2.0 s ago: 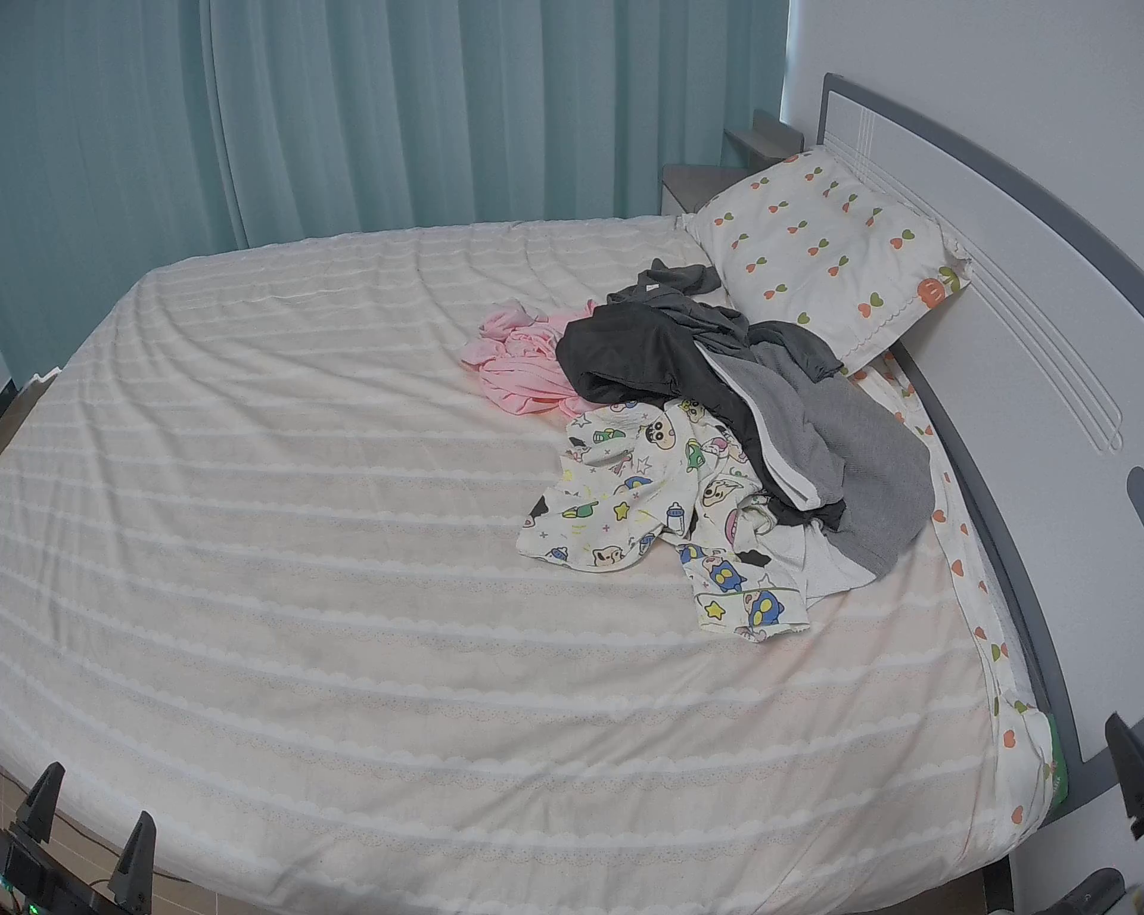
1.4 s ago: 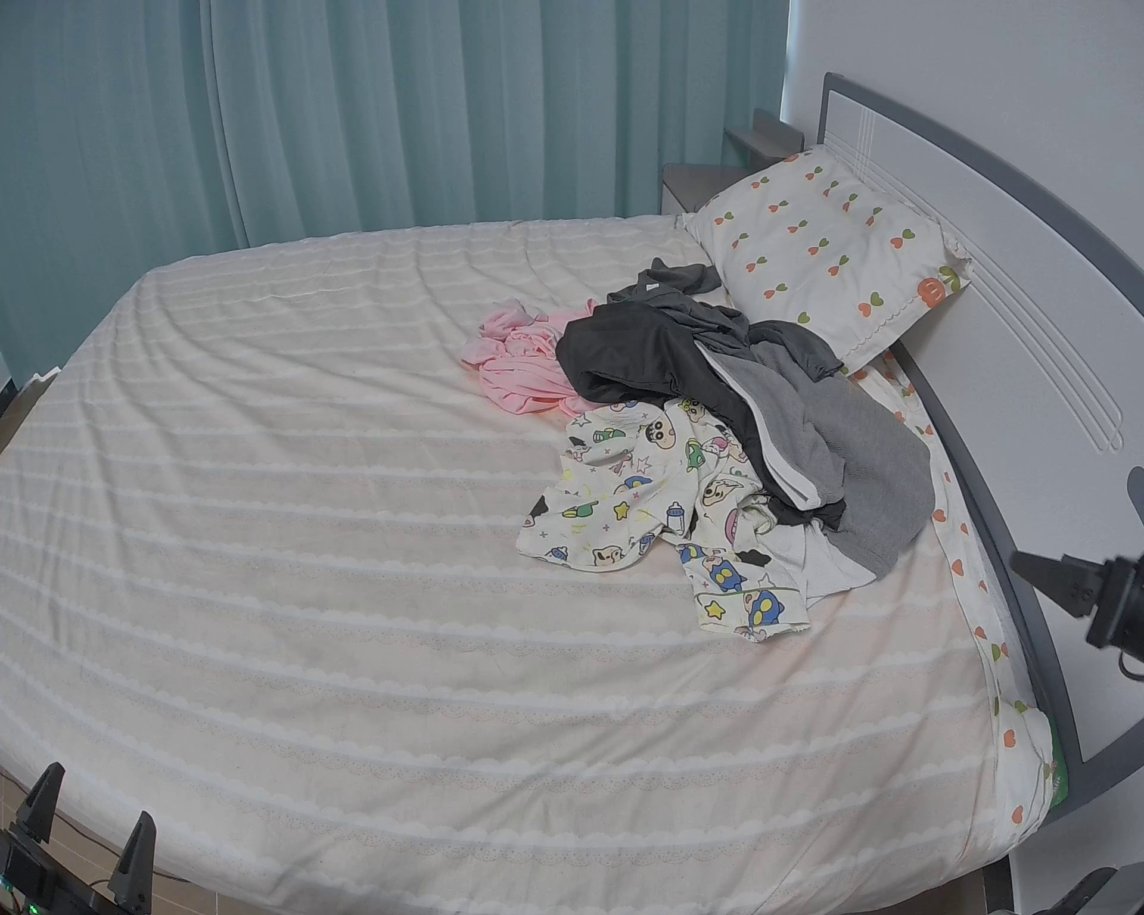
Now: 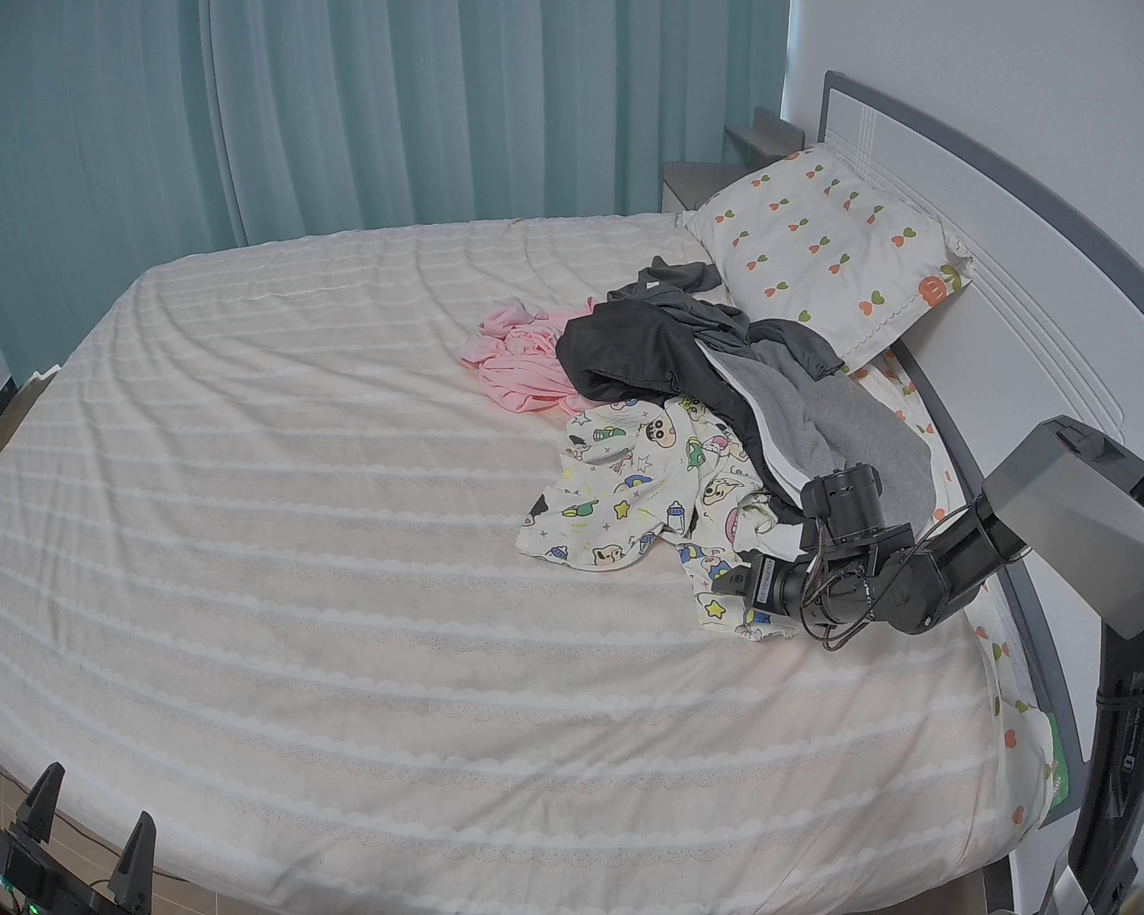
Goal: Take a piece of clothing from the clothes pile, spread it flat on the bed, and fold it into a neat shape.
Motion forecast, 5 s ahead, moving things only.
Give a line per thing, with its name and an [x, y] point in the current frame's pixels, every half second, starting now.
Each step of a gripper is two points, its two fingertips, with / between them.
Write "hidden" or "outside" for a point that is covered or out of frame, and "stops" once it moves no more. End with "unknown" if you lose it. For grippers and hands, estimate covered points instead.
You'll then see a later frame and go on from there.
cartoon-print pajama shirt: [665, 500] [665, 500] [658, 486] [703, 512] [765, 543] [778, 528] [782, 521] [770, 519] stops
robot's left gripper: [62, 767]/[144, 813] [62, 767]/[144, 813] [62, 767]/[144, 813] [62, 767]/[144, 813] [57, 757]/[141, 810] [105, 658]/[165, 740] [381, 599]/[462, 648] [539, 558]/[654, 573] [580, 591]/[699, 616] [565, 574]/[686, 594] [541, 644]/[650, 673]
robot's right gripper: [718, 586]/[784, 606] [755, 605]/[759, 606] [757, 559]/[761, 560] [816, 436]/[819, 438] [891, 343]/[889, 347] [899, 279]/[896, 283] [912, 218]/[908, 224] [870, 223]/[868, 229] [841, 234]/[840, 239] [842, 236]/[841, 241] [851, 225]/[850, 231]

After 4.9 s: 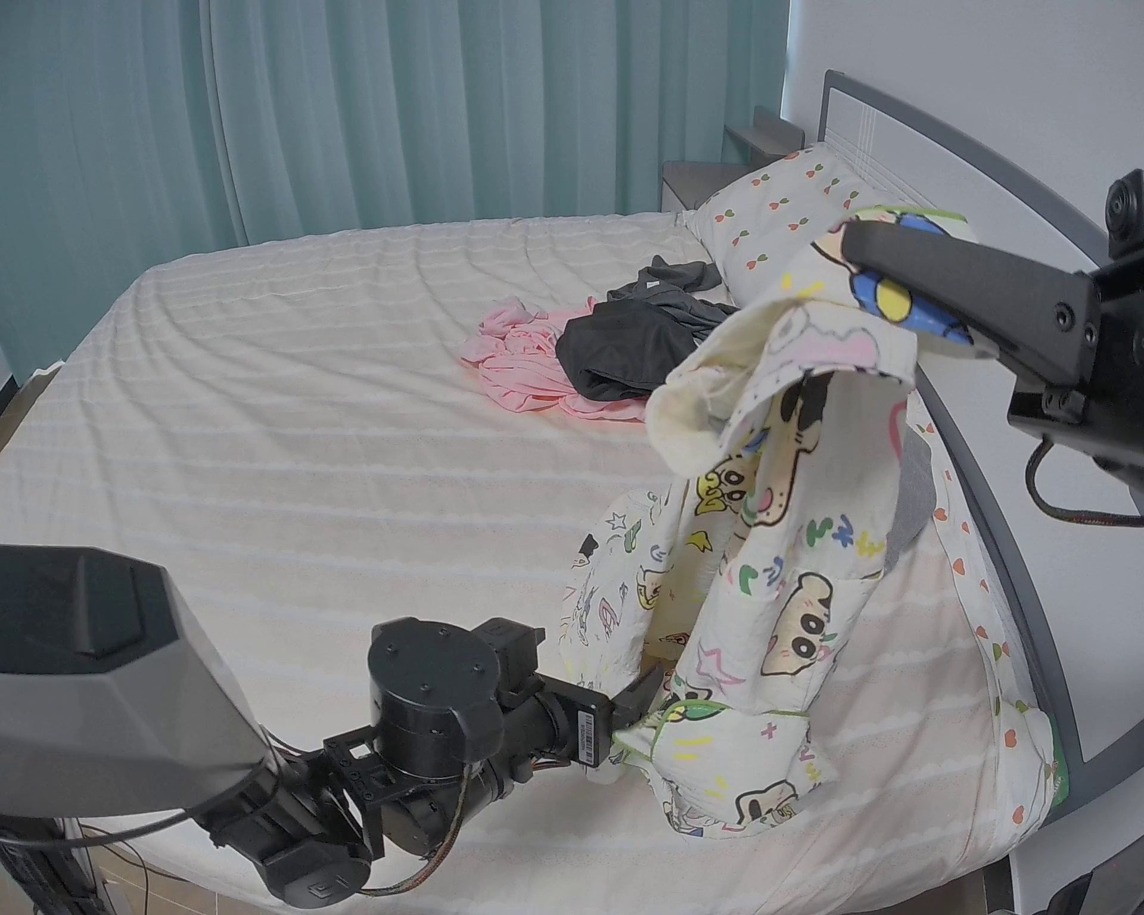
cartoon-print pajama shirt: [761, 518] [773, 509] [782, 506] [784, 515] [753, 511] [654, 401] [635, 424] [631, 444] [626, 440] [604, 436] [581, 438]
robot's left gripper: [541, 635]/[653, 664] [545, 649]/[649, 670] [536, 670]/[634, 689] [534, 623]/[539, 623] [383, 390]/[387, 389] [219, 136]/[223, 131] [193, 266]/[197, 262] [180, 293]/[184, 289] [145, 296]/[148, 292] [125, 289]/[128, 285] [111, 272]/[114, 268]
robot's right gripper: [850, 227]/[848, 233] [866, 221]/[864, 227] [887, 195]/[884, 202] [924, 220]/[923, 225] [1000, 263]/[1000, 266] [1067, 130]/[1065, 135] [1079, 145]/[1077, 149] [1079, 158]/[1077, 162] [1076, 170]/[1074, 174] [1070, 163]/[1067, 167] [1034, 165]/[1032, 170]

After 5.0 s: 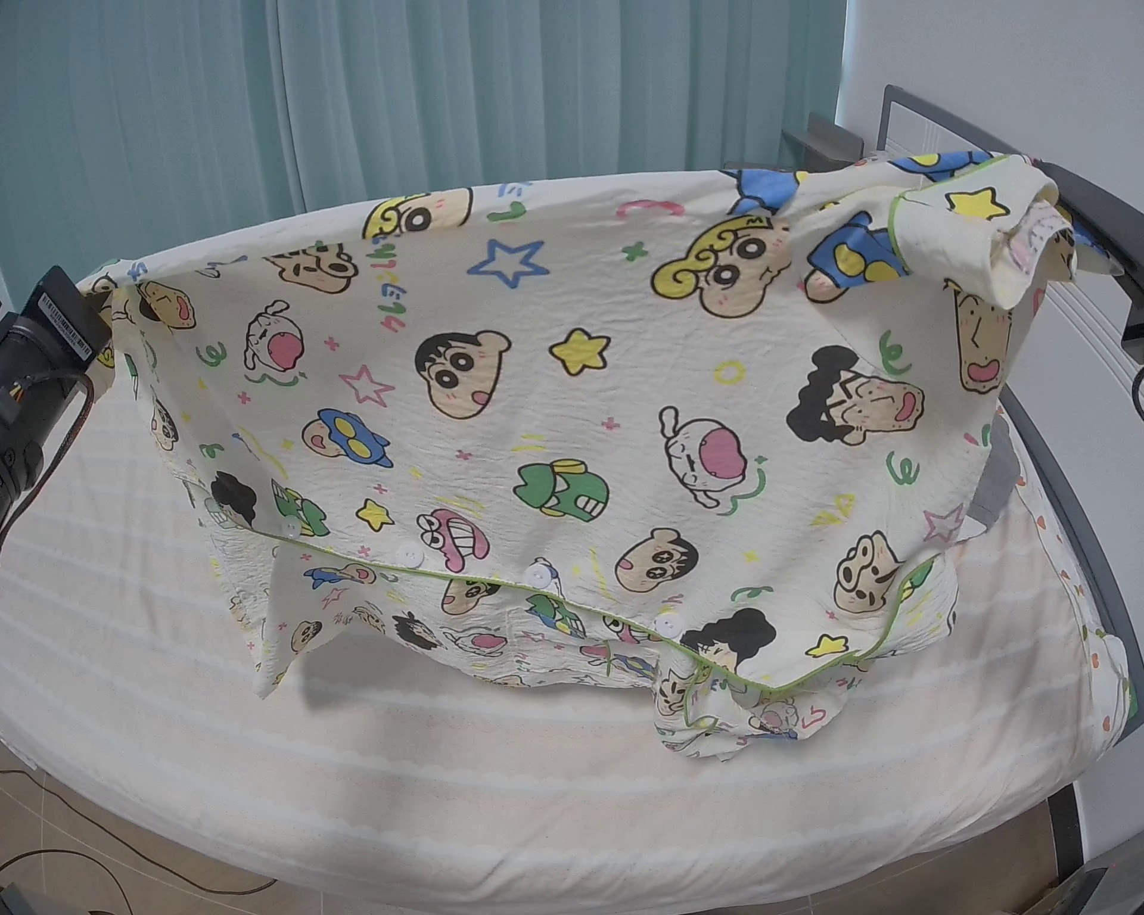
cartoon-print pajama shirt: [581, 438] [568, 439] [561, 446] [561, 456] [575, 444] [595, 448] [604, 506] [586, 583] [571, 617] [561, 634] [551, 649]
robot's left gripper: [111, 272]/[114, 268] [103, 276]/[106, 272] [97, 284]/[100, 280] [95, 295]/[98, 291] [85, 316]/[88, 313] [52, 328]/[54, 325] [37, 377]/[39, 373] [121, 465]/[124, 463] [202, 446]/[206, 444] [261, 434]/[264, 433] [317, 456]/[320, 454]
robot's right gripper: [1034, 165]/[1032, 170] [994, 156]/[992, 161] [984, 170]/[982, 175] [986, 167]/[984, 172] [1020, 171]/[1017, 175] [1127, 171]/[1122, 175] outside/[1141, 167] [1002, 278]/[1000, 281] [907, 319]/[909, 320] [815, 338]/[818, 339] [767, 372]/[771, 373]

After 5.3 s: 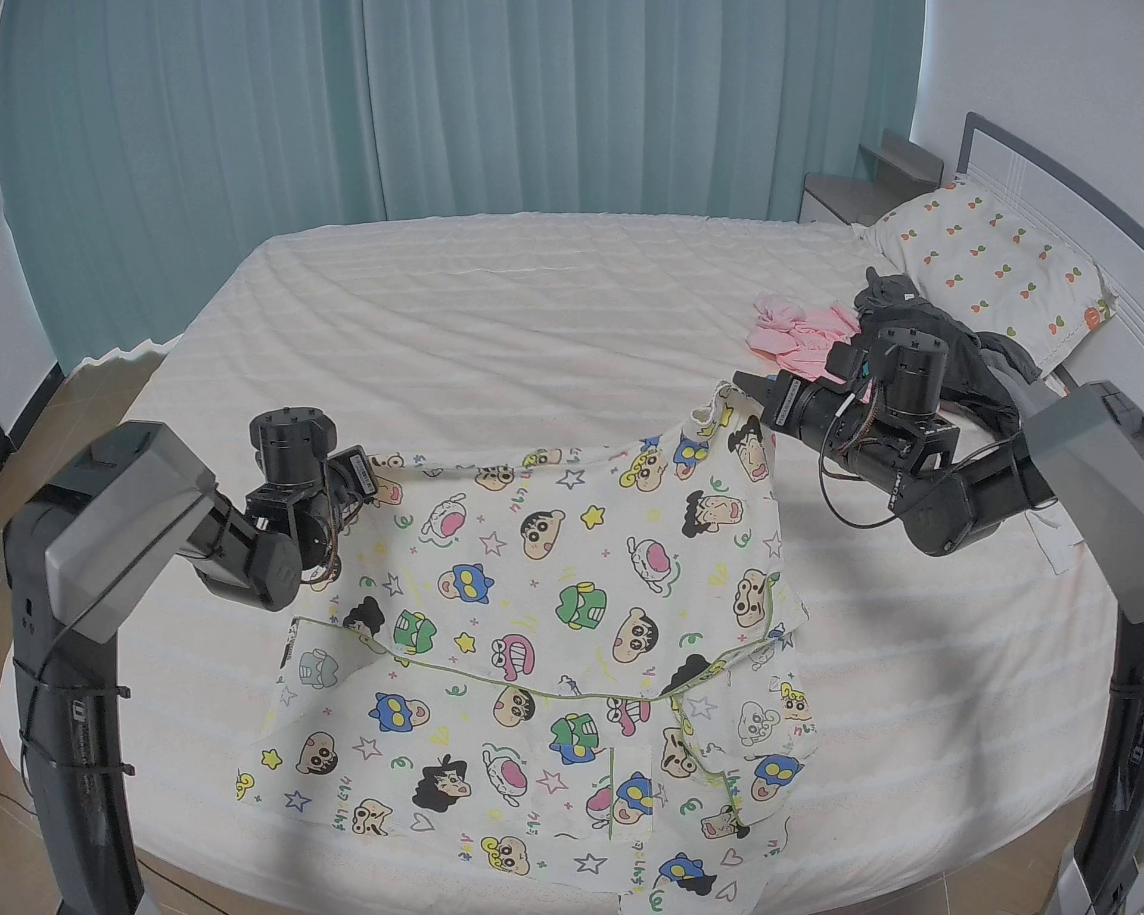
cartoon-print pajama shirt: [545, 658] [542, 671] [540, 679] [540, 679] [540, 679] [540, 679] [545, 681] [559, 683] stops
robot's left gripper: [329, 466]/[343, 460] [273, 482]/[335, 449] [230, 482]/[288, 442] [258, 621]/[293, 552] [271, 676]/[284, 591] [266, 666]/[277, 580] [261, 664]/[273, 580] [259, 671]/[277, 592] [253, 684]/[282, 613] [269, 737]/[303, 668] [273, 729]/[322, 671]
robot's right gripper: [738, 379]/[760, 387] [760, 373]/[807, 414] [804, 486]/[845, 522] [818, 583]/[853, 605] [782, 676]/[816, 685] [751, 670]/[780, 677] [792, 664]/[794, 665] [853, 658]/[856, 659] [871, 646]/[885, 650] [886, 620]/[935, 635] [894, 618]/[949, 629]

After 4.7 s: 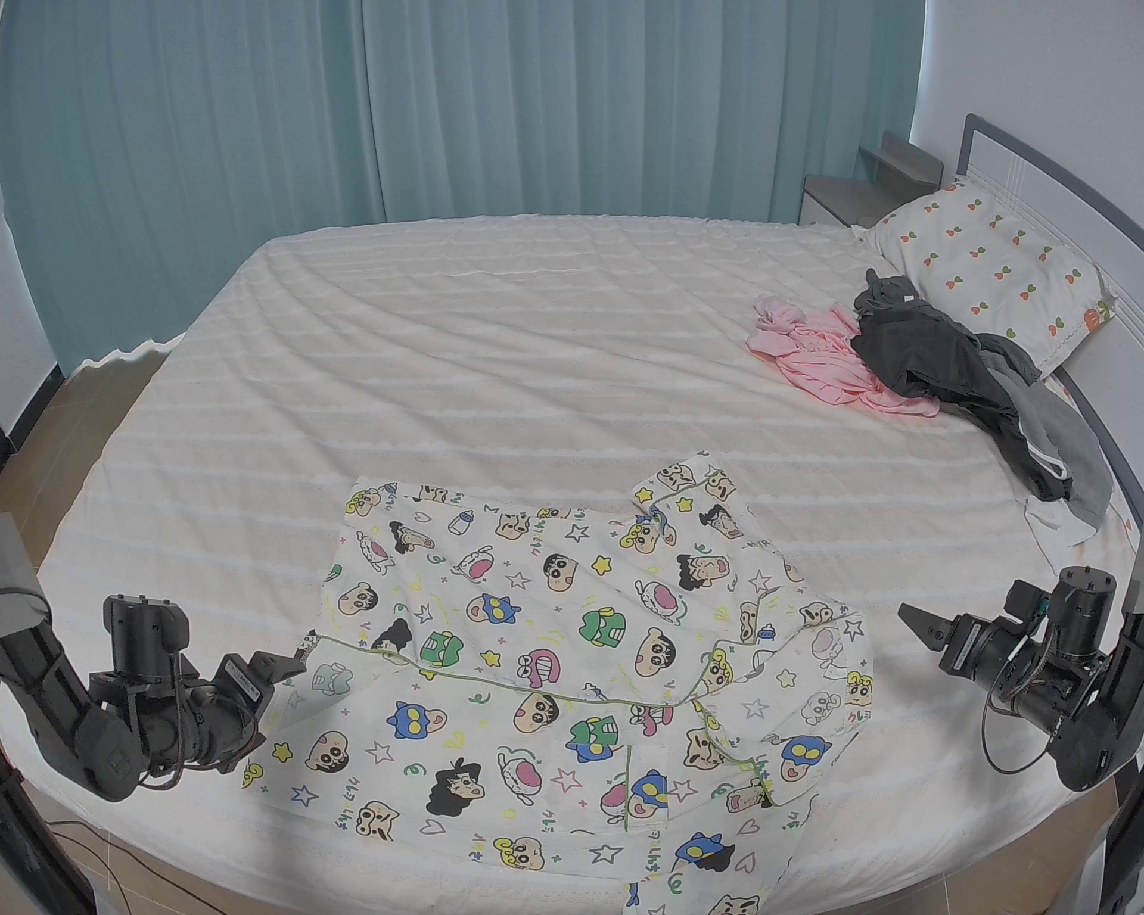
robot's left gripper: [263, 736]/[300, 669] [282, 717]/[341, 668] [280, 708]/[352, 682] [313, 718]/[337, 710] [339, 723]/[343, 722] [363, 774]/[367, 773] [318, 727]/[324, 725] [254, 685]/[313, 642] [297, 705]/[355, 668] [331, 721]/[334, 719] [337, 760]/[341, 758]
robot's right gripper: [903, 609]/[955, 625] [888, 621]/[943, 630] [884, 615]/[939, 622] stops

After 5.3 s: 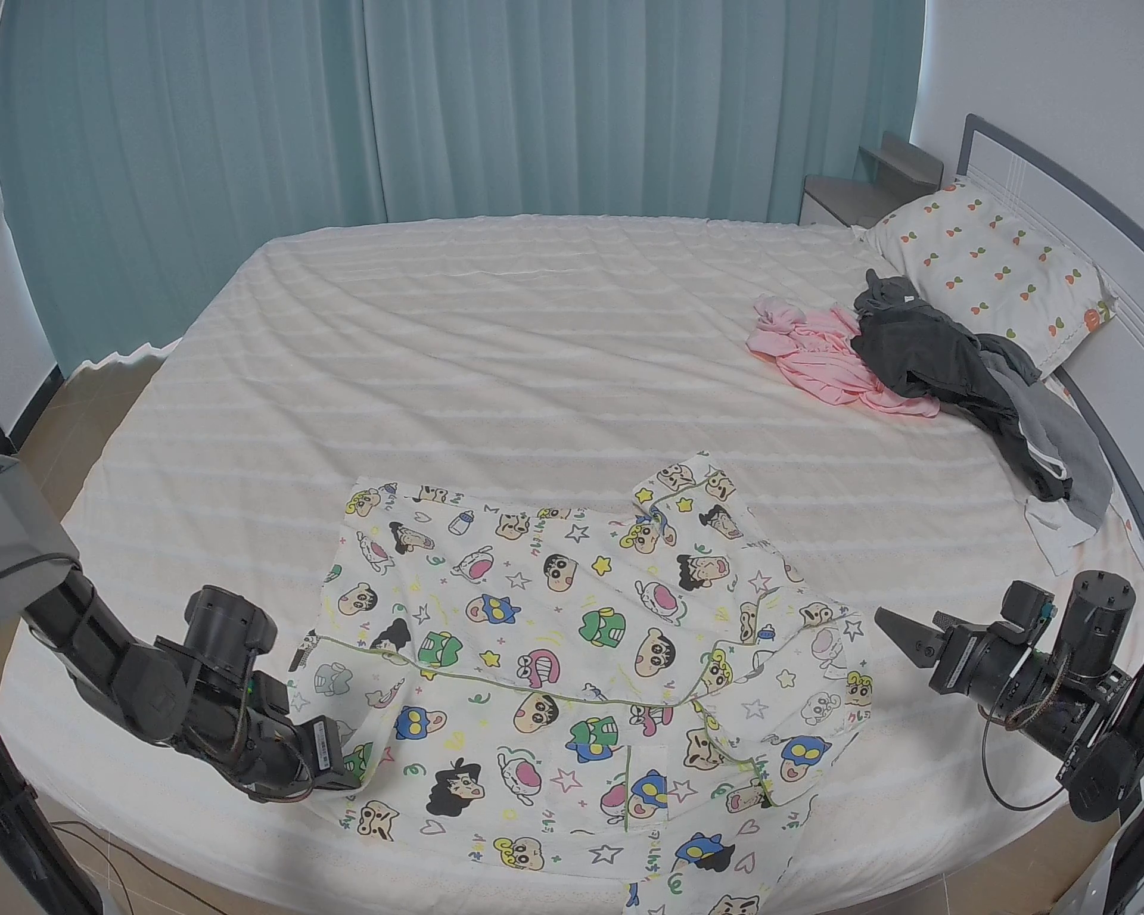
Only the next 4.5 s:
robot's left gripper: [355, 786]/[359, 784] [391, 806]/[395, 805] [386, 817]/[391, 816] [393, 787]/[398, 786] [348, 775]/[423, 740] [289, 737]/[349, 680] [301, 782]/[356, 724] [335, 732]/[338, 728] [302, 724]/[305, 721] [272, 752]/[329, 706]

